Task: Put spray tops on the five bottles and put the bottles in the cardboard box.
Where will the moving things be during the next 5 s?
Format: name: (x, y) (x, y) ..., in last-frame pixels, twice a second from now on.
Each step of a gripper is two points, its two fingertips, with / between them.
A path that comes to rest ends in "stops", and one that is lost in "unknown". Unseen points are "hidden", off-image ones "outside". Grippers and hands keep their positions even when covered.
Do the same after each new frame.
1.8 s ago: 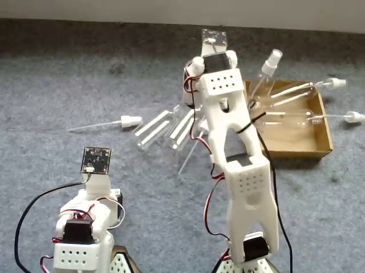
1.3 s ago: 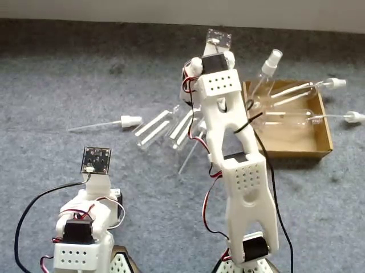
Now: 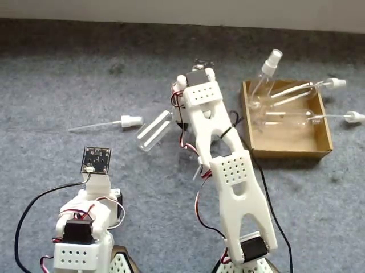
clear plastic bottle: (188, 129) (194, 128) (200, 128) (205, 127) (235, 136) (239, 156) (235, 176) (237, 185) hidden hidden (232, 196)
white spray top with tube: (204, 149) (205, 147) (206, 145) (206, 143) stops
right gripper: (181, 127)/(204, 125) (186, 127)/(208, 123) (190, 127)/(211, 121) (194, 127)/(214, 119) (224, 141)/(245, 128) (230, 167)/(249, 150) (228, 188)/(246, 172) (229, 198)/(246, 182) (227, 202)/(241, 185) stops

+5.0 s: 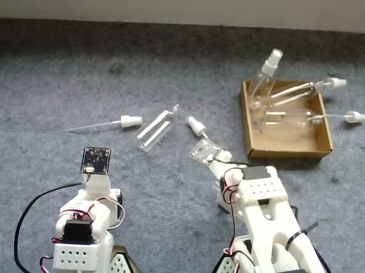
clear plastic bottle: (232, 196) (246, 158) (259, 160) (249, 165) (234, 169) (231, 168) (230, 165) (230, 164) (230, 164) (229, 164) (214, 164)
left gripper: (96, 196)/(102, 196) (96, 196)/(102, 196) (96, 196)/(102, 196) (89, 182)/(94, 183) (79, 164)/(86, 168) (86, 145)/(90, 154) (96, 126)/(99, 140) (106, 114)/(107, 131) (113, 113)/(114, 130) (118, 115)/(119, 127) (118, 105)/(120, 110)
right gripper: (226, 203)/(241, 185) (232, 167)/(258, 152) (240, 160)/(277, 153) (232, 164)/(266, 159) (219, 169)/(249, 165) (216, 167)/(245, 164) (215, 163)/(244, 161) (214, 161)/(244, 159) (214, 161)/(244, 159) (213, 161)/(242, 159) (198, 163)/(225, 156)

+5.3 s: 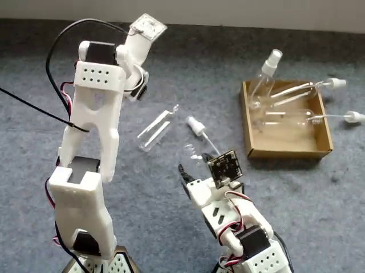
clear plastic bottle: (195, 163) (186, 162) (181, 162) (181, 162) (181, 162) (181, 162) (181, 162) (181, 162) (185, 162) (181, 162) (187, 160)
white spray top with tube: hidden hidden (153, 98) (154, 101) (154, 104) (150, 100) (145, 90) (160, 108) (181, 142) (177, 149) (184, 146)
left gripper: (117, 82)/(123, 86) (129, 62)/(141, 64) (136, 54)/(153, 53) (137, 62)/(157, 62) (138, 71)/(161, 71) (132, 69)/(155, 68) (126, 61)/(150, 58) (145, 81)/(169, 82) (171, 125)/(191, 127) (164, 135)/(185, 139) (161, 137)/(189, 144)
right gripper: (180, 164)/(204, 153) (170, 163)/(193, 151) (164, 162)/(187, 150) (164, 162)/(186, 150) (163, 163)/(186, 150) (163, 163)/(186, 150) (163, 163)/(186, 150) (163, 163)/(186, 150) (169, 163)/(193, 149) (164, 163)/(186, 151) (171, 161)/(195, 149)

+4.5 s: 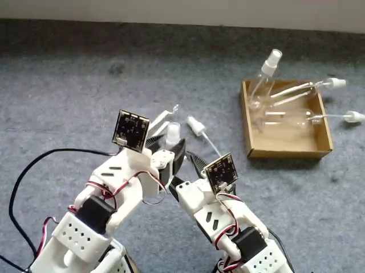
clear plastic bottle: (181, 162) (187, 160) (194, 158) (200, 151) (202, 142) (188, 144) (173, 147) (211, 141) (250, 135) (280, 115) (277, 114)
white spray top with tube: (177, 149) (184, 146) (190, 143) (197, 133) (200, 122) (187, 124) (173, 126) (213, 129) (254, 133) (287, 110) (283, 109)
left gripper: (164, 135)/(185, 139) (161, 137)/(189, 144) (158, 140)/(194, 148) (146, 143)/(183, 150) (136, 147)/(168, 151) (148, 155)/(179, 158) (160, 164)/(190, 164) (154, 156)/(177, 156) (148, 149)/(165, 148) (155, 151)/(165, 153) (155, 151)/(165, 153)
right gripper: (164, 163)/(186, 151) (171, 161)/(195, 149) (178, 159)/(204, 147) (183, 146)/(211, 133) (183, 130)/(213, 117) (169, 136)/(199, 122) (155, 142)/(186, 126) (194, 131)/(224, 122) (234, 121)/(263, 118) (269, 107)/(296, 108) (267, 106)/(292, 108)

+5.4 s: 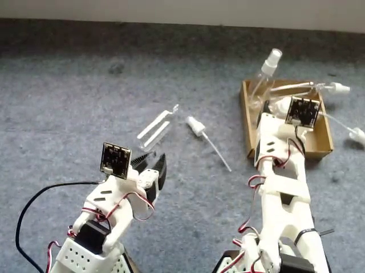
clear plastic bottle: (276, 111) (274, 121) (272, 129) (272, 127) (269, 125) (269, 125) (269, 127) (269, 130) stops
white spray top with tube: (283, 107) (280, 116) (278, 123) (277, 117) (272, 115) (272, 115) (272, 116) (274, 118) stops
white spray top with tube: (322, 88) (322, 88) (322, 88) (322, 88) (322, 88) (322, 88) (322, 88) (325, 89) (329, 92) stops
right gripper: (266, 101)/(291, 104) (264, 112)/(289, 115) (262, 120)/(287, 122) (262, 117)/(287, 119) (257, 116)/(284, 118) (257, 116)/(284, 118) (255, 120)/(285, 120) (254, 124)/(286, 124) (256, 125)/(289, 125) (259, 120)/(294, 120) (266, 113)/(301, 115)

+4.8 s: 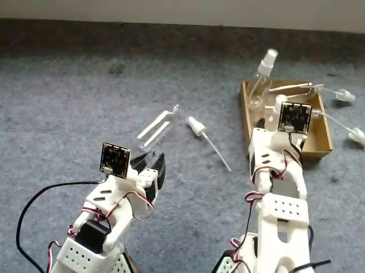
clear plastic bottle: (157, 129) (157, 129) (157, 129) (157, 129) (157, 129) (157, 129) (157, 129) (157, 129) (161, 128) (181, 121) (201, 115)
left gripper: (154, 151)/(164, 152) (154, 151)/(164, 152) (153, 151)/(164, 153) (122, 143)/(133, 143) (95, 136)/(106, 134) (86, 134)/(97, 132) stops
right gripper: (263, 117)/(298, 118) (270, 106)/(307, 109) (254, 107)/(294, 108) (226, 116)/(261, 111) (201, 121)/(233, 112) (191, 110)/(221, 108) (157, 109)/(185, 111) (149, 114)/(173, 122) (155, 119)/(175, 127) (173, 113)/(194, 116) (192, 106)/(212, 104)

